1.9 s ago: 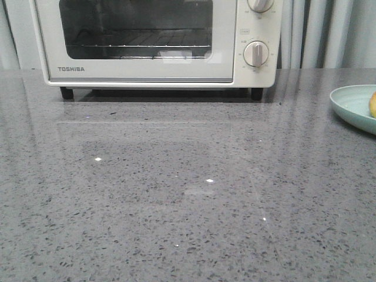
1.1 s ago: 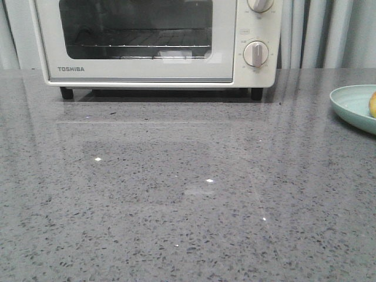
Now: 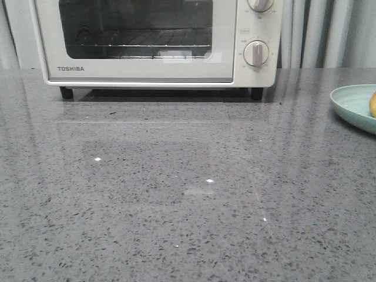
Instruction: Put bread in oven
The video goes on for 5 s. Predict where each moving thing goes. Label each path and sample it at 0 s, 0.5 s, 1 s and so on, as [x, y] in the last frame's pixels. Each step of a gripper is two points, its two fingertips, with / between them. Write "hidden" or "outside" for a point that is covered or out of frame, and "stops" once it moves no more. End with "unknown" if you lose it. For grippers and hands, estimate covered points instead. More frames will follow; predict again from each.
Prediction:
oven door with glass window: [136, 33] [136, 33] [136, 33] [136, 33] [136, 33] [136, 33] [136, 33] [136, 34] [132, 38] [129, 75] [127, 99]

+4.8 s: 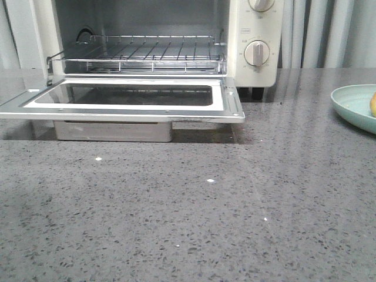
golden croissant bread: [374, 105] [374, 105] [374, 105] [374, 105] [375, 102] [365, 37] [312, 3] [215, 7] [165, 14] [156, 21] [155, 30]
black robot gripper: outside outside outside outside outside outside outside [172, 1]/[175, 0] [166, 7]/[170, 5] [156, 17]/[163, 14] [152, 30]/[161, 24]

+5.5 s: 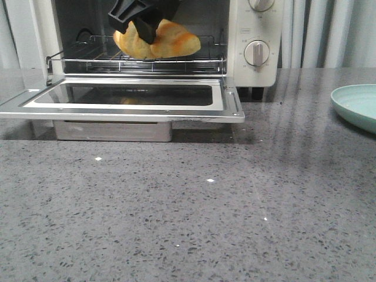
black robot gripper: [150, 44]/[160, 35] [147, 44]/[161, 33] [145, 32]/[154, 23] [130, 18]/[134, 10] outside outside outside outside outside outside outside

